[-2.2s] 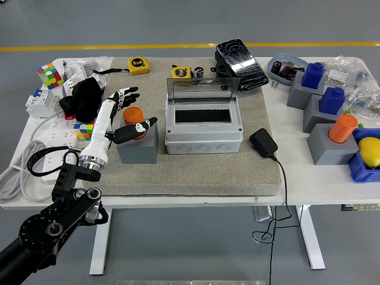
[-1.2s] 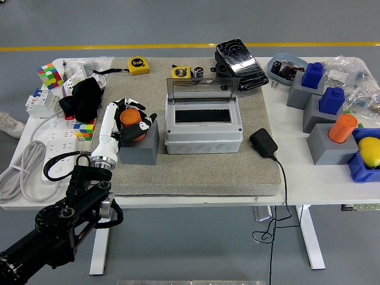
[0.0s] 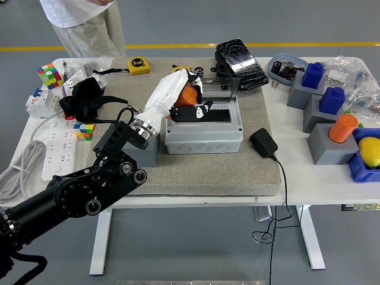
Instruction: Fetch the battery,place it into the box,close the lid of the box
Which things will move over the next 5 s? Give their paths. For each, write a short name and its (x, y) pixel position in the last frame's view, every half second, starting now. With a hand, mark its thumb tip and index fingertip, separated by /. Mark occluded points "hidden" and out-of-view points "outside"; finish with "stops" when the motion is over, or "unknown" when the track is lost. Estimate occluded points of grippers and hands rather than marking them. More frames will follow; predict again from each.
orange cylindrical battery: (182, 102) (214, 105) (195, 99) (192, 100) (205, 117) (206, 121) stops
tinted transparent box lid: (203, 90) (203, 90) (203, 90) (202, 88) (202, 85) (202, 86) (202, 86) (203, 89) (204, 98) (204, 106) (204, 111)
white and black robot hand: (211, 103)/(201, 91) (233, 115)/(235, 99) (211, 108)/(213, 93) (210, 109)/(210, 103) (208, 121)/(219, 75) (219, 112)/(226, 65) (221, 102)/(220, 58) (222, 109)/(214, 69) (227, 129)/(220, 89) (224, 128)/(217, 89) (206, 111)/(195, 76)
human hand on the left: (112, 1)/(104, 5) (193, 72)/(190, 77) (198, 74)/(194, 84) (197, 74)/(194, 86) (198, 75)/(201, 89) (198, 75)/(202, 90) (198, 76)/(203, 92) (199, 76)/(201, 91) (203, 85)/(198, 91) (194, 63)/(189, 70) (167, 32)/(164, 42)
human hand on the right: outside outside (210, 5)/(213, 9) (218, 9)/(220, 14) (216, 7)/(218, 12) (217, 10)/(218, 15) (216, 8)/(217, 13) (216, 9)/(218, 14) (217, 9)/(218, 14) (225, 14)/(227, 18) (227, 22)/(230, 26)

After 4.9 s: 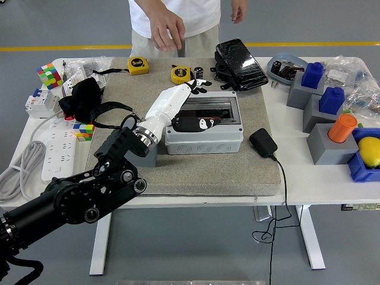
white and black robot hand: (220, 121)/(211, 84) (154, 72)/(132, 46) (81, 68)/(63, 58) (78, 76)/(59, 65) (80, 79)/(60, 67) (81, 80)/(61, 68) stops
human hand on the left: (183, 37)/(180, 48) (103, 11)/(99, 19) (93, 17)/(98, 19) (80, 78)/(72, 82) (58, 84)/(45, 94) (55, 82)/(41, 93) (35, 76)/(37, 84) (9, 85)/(13, 89) (9, 101)/(5, 106) (29, 94)/(22, 109) (43, 84)/(36, 102)
human hand on the right: (233, 18)/(236, 23) (202, 38)/(207, 41) (207, 49)/(214, 52) (218, 46)/(224, 52) (223, 45)/(228, 52) (221, 45)/(226, 52) (199, 42)/(204, 46) (157, 35)/(163, 37) (134, 33)/(142, 34) (134, 31)/(142, 32) (137, 28)/(145, 29)

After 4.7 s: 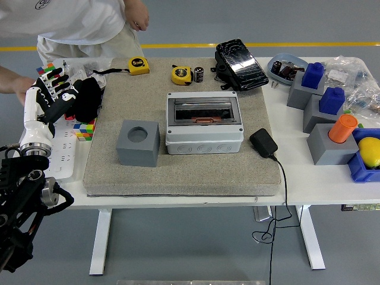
human hand on the left: (39, 86)/(31, 106) (45, 83)/(39, 99) (50, 79)/(44, 94) (49, 80)/(39, 97) (42, 86)/(29, 104) (43, 85)/(31, 103) (47, 82)/(34, 99) (52, 80)/(37, 97) (47, 77)/(30, 89) (26, 79)/(30, 86) (34, 88)/(48, 93)
human hand on the right: (135, 29)/(144, 30) (138, 27)/(146, 28) (138, 27)/(146, 28) (141, 28)/(148, 29) (149, 31)/(155, 32) (151, 33)/(157, 34) (150, 32)/(154, 34) (148, 31)/(153, 34) (153, 28)/(157, 30) (124, 65)/(130, 76) (109, 107)/(117, 122)

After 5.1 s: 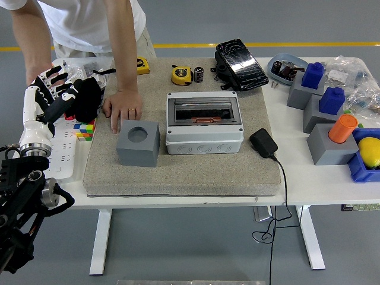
white and black robot hand: (80, 80)/(61, 68) (81, 80)/(62, 66) (81, 80)/(62, 67) (82, 80)/(63, 67) (82, 80)/(63, 68) (82, 81)/(63, 69) (83, 82)/(65, 70) (83, 80)/(64, 68) (83, 78)/(64, 66) (83, 73)/(65, 61) (84, 75)/(66, 62)
human hand on the left: (37, 90)/(52, 95) (39, 90)/(59, 94) (40, 91)/(61, 95) (43, 91)/(63, 95) (52, 94)/(72, 102) (53, 96)/(74, 105) (58, 99)/(76, 110) (58, 95)/(75, 110) (58, 92)/(73, 107) (58, 88)/(69, 106) (59, 89)/(70, 107)

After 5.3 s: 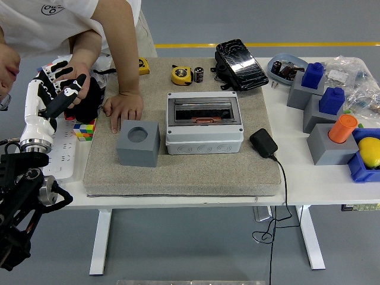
human hand on the left: (59, 89)/(70, 107) (59, 90)/(71, 108) (52, 81)/(66, 98) (42, 68)/(57, 82) outside outside outside outside outside outside outside
human hand on the right: (107, 116)/(115, 132) (107, 116)/(115, 132) (107, 116)/(115, 132) (100, 102)/(108, 116) (88, 81)/(99, 91) outside outside outside outside outside outside

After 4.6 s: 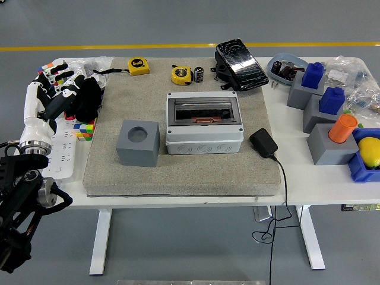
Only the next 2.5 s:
white and black robot hand: (83, 76)/(67, 65) (83, 75)/(67, 65) (80, 74)/(66, 64) (80, 73)/(66, 63) (77, 70)/(63, 60) (70, 66)/(61, 59)

